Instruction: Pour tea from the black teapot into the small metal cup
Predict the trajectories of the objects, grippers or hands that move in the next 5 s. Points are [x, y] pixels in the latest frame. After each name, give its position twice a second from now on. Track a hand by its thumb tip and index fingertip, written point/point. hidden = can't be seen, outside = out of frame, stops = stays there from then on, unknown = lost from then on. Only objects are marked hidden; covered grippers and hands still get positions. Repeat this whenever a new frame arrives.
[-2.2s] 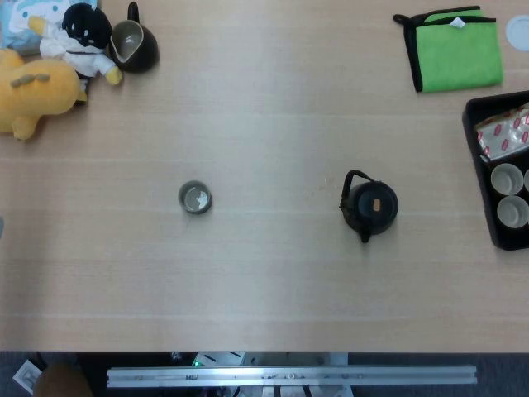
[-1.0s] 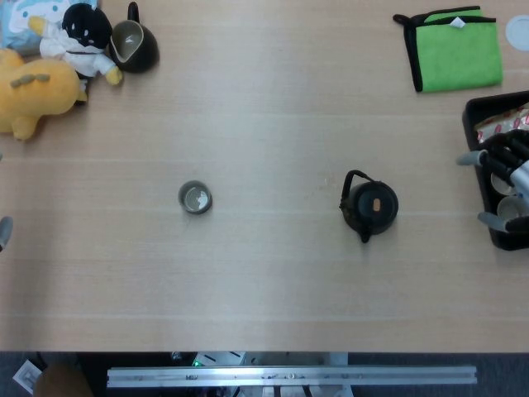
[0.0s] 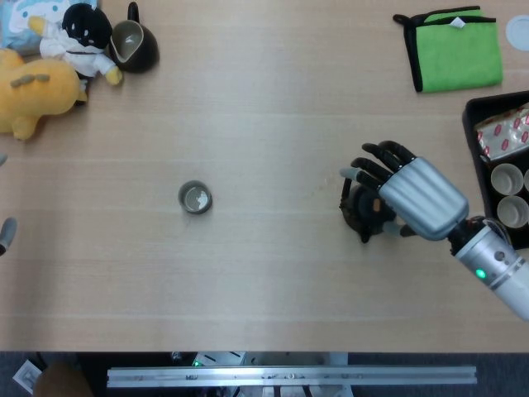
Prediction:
black teapot: [369, 206] [369, 206] [370, 202] [376, 194] [385, 187] [385, 187] [386, 188] stops
left robot hand: [12, 220]/[4, 156] [7, 221]/[1, 157] [5, 220]/[0, 157] [6, 220]/[1, 157] [10, 221]/[3, 159] [12, 223]/[7, 163] [16, 226]/[11, 165] [16, 227]/[11, 166] [14, 229]/[10, 168] stops
right robot hand: [384, 226]/[342, 172] [357, 225]/[315, 173] [348, 212]/[310, 158] [353, 196]/[319, 139] [367, 188]/[338, 128] [374, 201]/[352, 153] [378, 197]/[359, 154] [388, 206]/[370, 167] [404, 225]/[379, 182] [417, 227]/[380, 166] [410, 224]/[369, 151]

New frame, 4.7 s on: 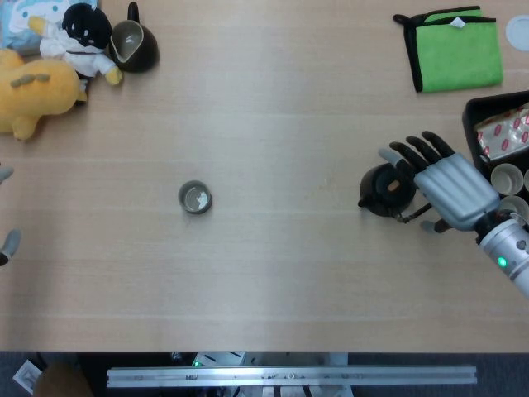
black teapot: [390, 192] [384, 190] [382, 180] [381, 174] [381, 174] [381, 174] [381, 174] [381, 175] [379, 179] [379, 185] [379, 186]
left robot hand: [16, 232]/[11, 170] [13, 232]/[7, 171] [8, 234]/[3, 173] [9, 236]/[4, 174] [15, 237]/[10, 176] [17, 237]/[13, 176] [17, 239]/[12, 178] [16, 241]/[12, 179] [14, 241]/[10, 179] [11, 241]/[7, 179] [9, 241]/[4, 179]
right robot hand: [422, 224]/[381, 152] [402, 223]/[361, 151] [392, 213]/[354, 139] [392, 216]/[360, 153] [404, 232]/[379, 187] [404, 232]/[381, 190] [402, 240]/[379, 195] [401, 245]/[379, 198] [401, 246]/[388, 216] [394, 236]/[400, 220] [392, 222]/[405, 207]

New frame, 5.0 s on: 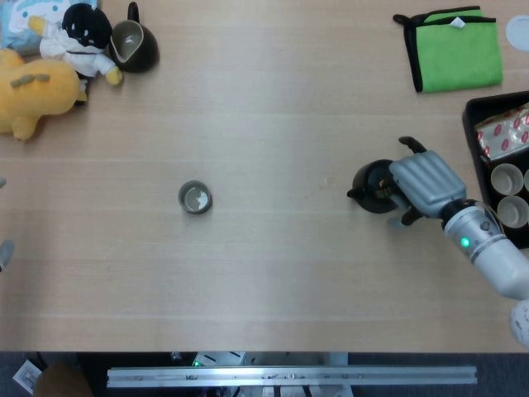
black teapot: [379, 186] [390, 191] [399, 189] [405, 181] [407, 183] [409, 177] [427, 164] [428, 158] [430, 160] [431, 160] [436, 160]
left robot hand: [9, 241]/[4, 179] [16, 241]/[12, 180] [21, 241]/[19, 179] [23, 241]/[21, 179] [23, 241]/[21, 179] [25, 240]/[23, 178] [36, 235]/[38, 175] [77, 232]/[89, 174] [137, 227]/[156, 170] [174, 221]/[192, 172] [187, 218]/[204, 175]
right robot hand: [392, 222]/[405, 207] [403, 207]/[422, 192] [407, 203]/[431, 187] [392, 195]/[436, 181] [393, 187]/[437, 179] [402, 170]/[440, 175] [409, 163]/[445, 170] [412, 156]/[451, 166] [412, 156]/[453, 167] [414, 156]/[455, 167] [419, 156]/[459, 166]

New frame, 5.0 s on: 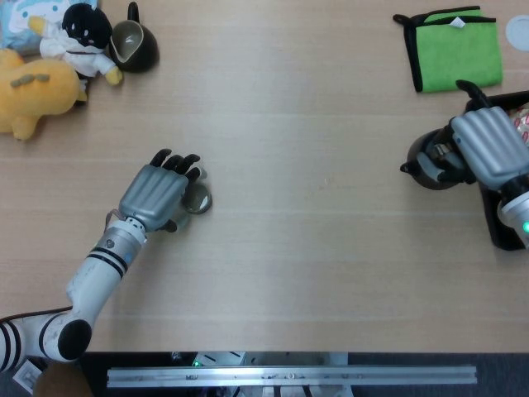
black teapot: [436, 160] [437, 160] [443, 160] [444, 158] [444, 158] [447, 156] [452, 156] [449, 157] [428, 162] [396, 168] [356, 170]
small metal cup: [195, 198] [195, 198] [197, 198] [210, 193] [237, 192] [262, 195] [271, 199] stops
left robot hand: [187, 218]/[204, 175] [185, 214]/[199, 179] [189, 214]/[203, 179] [203, 210]/[216, 175] [229, 209]/[243, 173] [254, 213]/[268, 176] [264, 217]/[279, 180] [261, 218]/[285, 164] [214, 189]/[232, 137] [138, 179]/[148, 125] [100, 187]/[105, 131]
right robot hand: [419, 156]/[459, 166] [420, 157]/[459, 168] [425, 158]/[464, 168] [424, 157]/[464, 167] [424, 157]/[464, 167] [426, 155]/[466, 166] [431, 156]/[469, 166] [427, 157]/[467, 167] [406, 164]/[446, 173] [373, 171]/[410, 178] [330, 177]/[363, 182]

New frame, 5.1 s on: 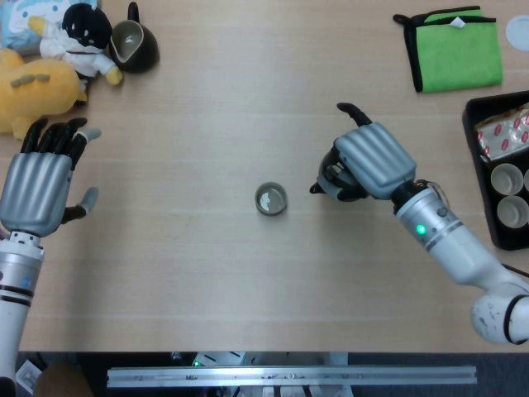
black teapot: [348, 170] [323, 166] [305, 163] [301, 161] [303, 159] [302, 161] [308, 165] [331, 156] [353, 150] [355, 153] [355, 160]
left robot hand: [94, 189]/[99, 132] [90, 196]/[94, 138] [94, 197]/[97, 139] [96, 197]/[100, 139] [99, 198]/[104, 140] [101, 199]/[106, 141] [104, 200]/[109, 142] [109, 200]/[116, 142] [109, 201]/[115, 144] [112, 203]/[119, 147] [114, 205]/[122, 149]
right robot hand: [321, 179]/[354, 183] [292, 178]/[321, 181] [276, 181]/[301, 182] [273, 180]/[296, 180] [274, 178]/[297, 179] [273, 180]/[297, 181] [277, 182]/[303, 183] [301, 162]/[330, 167] [325, 149]/[353, 155] [333, 150]/[362, 155] [337, 154]/[366, 160]

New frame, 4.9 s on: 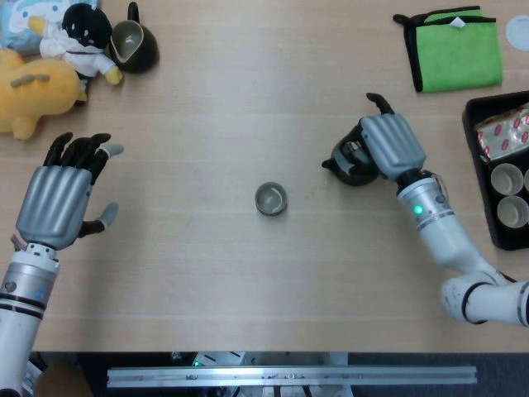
left robot hand: [114, 205]/[122, 149] [115, 206]/[122, 149] [117, 206]/[124, 149] [119, 206]/[127, 150] [123, 207]/[131, 150] [125, 207]/[134, 151] [126, 208]/[135, 151] [126, 205]/[135, 149] [115, 197]/[122, 139] [83, 189]/[83, 129] [47, 192]/[39, 130]
right robot hand: [336, 153]/[365, 160] [337, 156]/[367, 163] [338, 158]/[366, 163] [338, 163]/[362, 163] [335, 177]/[347, 149] [339, 184]/[341, 143] [344, 185]/[338, 140] [359, 175]/[350, 130] [418, 157]/[413, 109] outside outside

